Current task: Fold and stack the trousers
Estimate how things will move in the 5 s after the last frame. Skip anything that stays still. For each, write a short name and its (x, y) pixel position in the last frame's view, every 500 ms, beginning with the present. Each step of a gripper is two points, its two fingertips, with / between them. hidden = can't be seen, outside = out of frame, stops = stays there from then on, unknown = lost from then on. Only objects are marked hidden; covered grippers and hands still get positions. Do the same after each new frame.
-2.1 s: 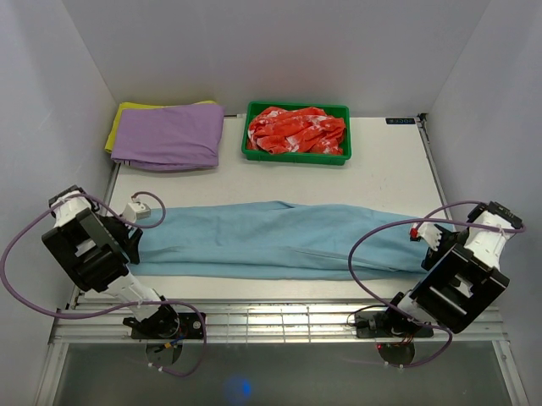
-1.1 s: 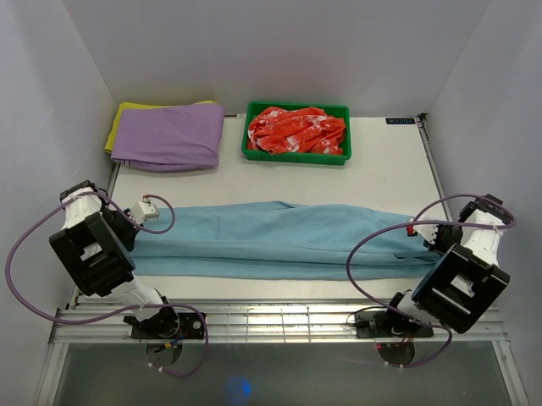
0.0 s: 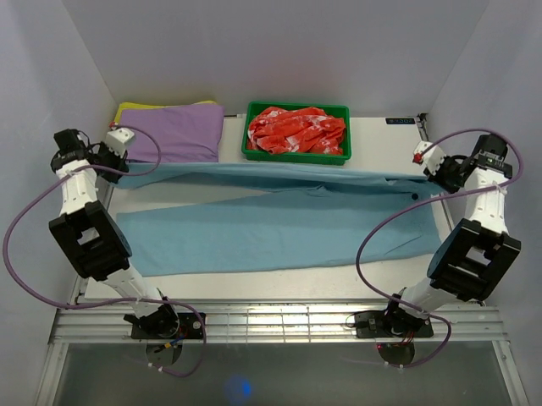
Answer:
light blue trousers: (283, 221) (273, 227) (272, 233) (273, 235) (274, 238) (275, 240) (276, 239) (277, 235) (275, 227) stops
robot's left gripper: (126, 170)/(126, 170) (120, 204)/(120, 204) (118, 240)/(118, 240) (122, 260)/(122, 260) (121, 265)/(121, 265) (100, 257)/(112, 271) (123, 258)/(134, 264) (142, 240)/(151, 243) (126, 221)/(141, 221) (105, 245)/(117, 237) (108, 245)/(118, 236)
robot's right gripper: (436, 180)/(436, 180) (430, 203)/(430, 203) (429, 234)/(429, 233) (426, 250)/(426, 249) (429, 246)/(429, 246) (444, 244)/(454, 218) (414, 238)/(421, 223) (416, 249)/(425, 238) (378, 223)/(386, 208) (310, 245)/(313, 228) (302, 251)/(303, 235)

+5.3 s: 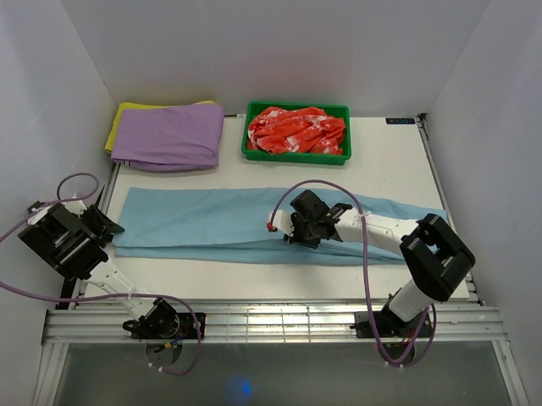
robot's left gripper: (117, 237)/(124, 229) (124, 224)/(124, 224) (122, 217)/(123, 216) (120, 219)/(123, 215) (122, 217)/(122, 217) (121, 213)/(121, 213) (127, 228)/(127, 228) (122, 223)/(122, 223) (127, 241)/(127, 241) (126, 240)/(126, 240) (119, 232)/(119, 232)
robot's right gripper: (302, 243)/(303, 237) (303, 240)/(303, 240) (304, 236)/(304, 236) (304, 236)/(304, 236) (304, 235)/(304, 235) (310, 229)/(310, 229) (312, 243)/(312, 243) (312, 240)/(312, 240) (313, 241)/(313, 241) (315, 246)/(315, 246) (309, 247)/(309, 247)

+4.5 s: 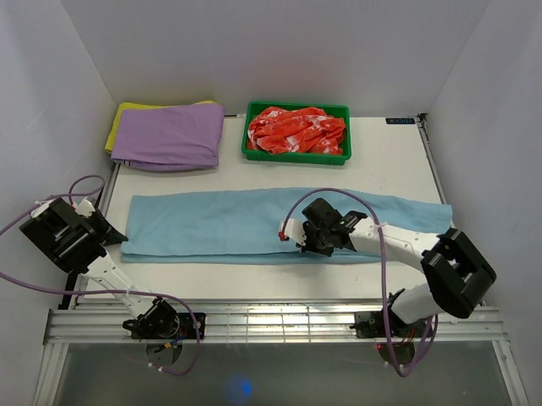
light blue trousers: (284, 228) (279, 224) (279, 224) (278, 225) (278, 225) (278, 226) (278, 227) (278, 227) (278, 227) (277, 226) (273, 226)
robot's left gripper: (126, 239)/(126, 239) (120, 233)/(120, 233) (128, 248)/(128, 248) (121, 247)/(121, 247) (120, 248)/(120, 248) (120, 248)/(120, 248) (109, 249)/(117, 243) (117, 207)/(135, 207) (145, 234)/(158, 233) (143, 236)/(144, 236) (133, 236)/(134, 236)
robot's right gripper: (315, 249)/(315, 249) (309, 247)/(309, 247) (309, 247)/(309, 247) (309, 247)/(309, 247) (310, 247)/(310, 247) (316, 252)/(316, 252) (313, 262)/(317, 240) (362, 242)/(368, 228) (383, 253)/(387, 243) (391, 241)/(392, 240) (411, 227)/(424, 212)

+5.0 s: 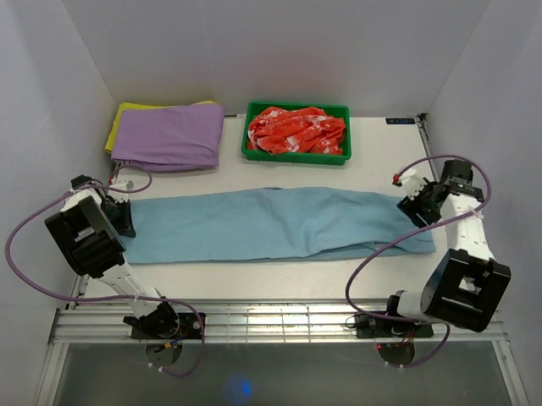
light blue trousers: (273, 226) (268, 226) (268, 226) (268, 225) (267, 225) (266, 225) (266, 226) (263, 226) (262, 226) stops
robot's left gripper: (133, 236)/(133, 236) (128, 235)/(128, 235) (128, 235)/(128, 235) (127, 235)/(127, 234) (126, 234)/(128, 234) (140, 196)/(151, 197) (208, 222)/(214, 225) (254, 177)/(262, 184) (294, 197)/(294, 197) (293, 216)/(293, 216) (291, 214)/(293, 222)
robot's right gripper: (414, 224)/(427, 210) (424, 231)/(437, 229) (416, 216)/(427, 217) (420, 211)/(420, 211) (415, 216)/(422, 215) (385, 205)/(394, 199) (361, 257)/(363, 255) (347, 206)/(356, 193) (332, 187)/(340, 182) (322, 184)/(328, 181) (314, 219)/(317, 217)

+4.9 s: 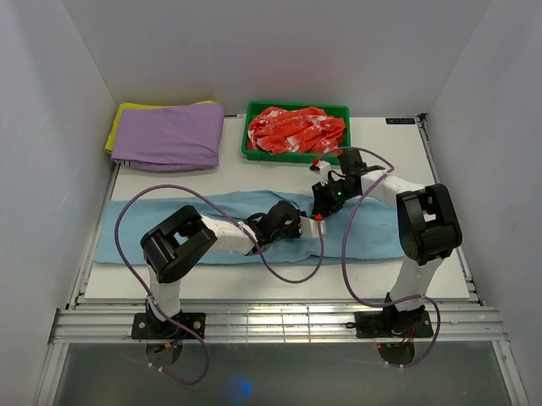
light blue trousers: (260, 229) (260, 231) (260, 232) (259, 240) (258, 242) (258, 242) (258, 242) (258, 242) (257, 240) (260, 231) (261, 230)
robot's left gripper: (292, 217)/(293, 221) (285, 187)/(289, 192) (290, 208)/(292, 210) (288, 221)/(290, 225) (286, 221)/(292, 226) (296, 218)/(303, 221) (298, 219)/(306, 220) (305, 219)/(305, 219) (300, 205)/(300, 205) (307, 185)/(308, 185) (271, 165)/(283, 171)
robot's right gripper: (312, 217)/(316, 214) (314, 220)/(316, 219) (316, 219)/(318, 217) (311, 197)/(313, 196) (311, 225)/(312, 224) (312, 225)/(312, 225) (312, 225)/(312, 225) (316, 224)/(317, 223) (337, 241)/(339, 240) (342, 253)/(343, 252) (348, 248)/(354, 240)

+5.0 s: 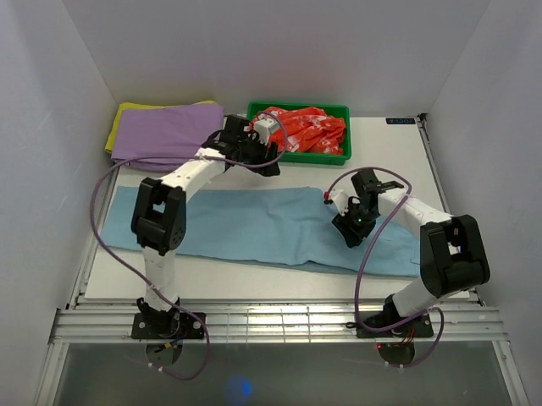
light blue trousers: (261, 230) (262, 229) (279, 223) (295, 222) (298, 222) (298, 222) (290, 223) (267, 226) (291, 225) (300, 226) (303, 226)
robot's left gripper: (269, 167)/(281, 173) (229, 244)/(237, 253) (191, 231)/(204, 238) (119, 219)/(144, 218) (134, 230)/(149, 227) (142, 226)/(149, 225) (135, 227)/(135, 227) (123, 202)/(123, 202) (210, 185)/(210, 185) (264, 197)/(264, 197) (277, 211)/(277, 211)
robot's right gripper: (348, 246)/(355, 237) (350, 254)/(361, 240) (364, 234)/(376, 218) (396, 233)/(412, 214) (393, 237)/(408, 218) (391, 235)/(407, 217) (392, 234)/(408, 216) (395, 235)/(412, 218) (409, 240)/(428, 227) (420, 248)/(441, 238) (420, 248)/(441, 238)

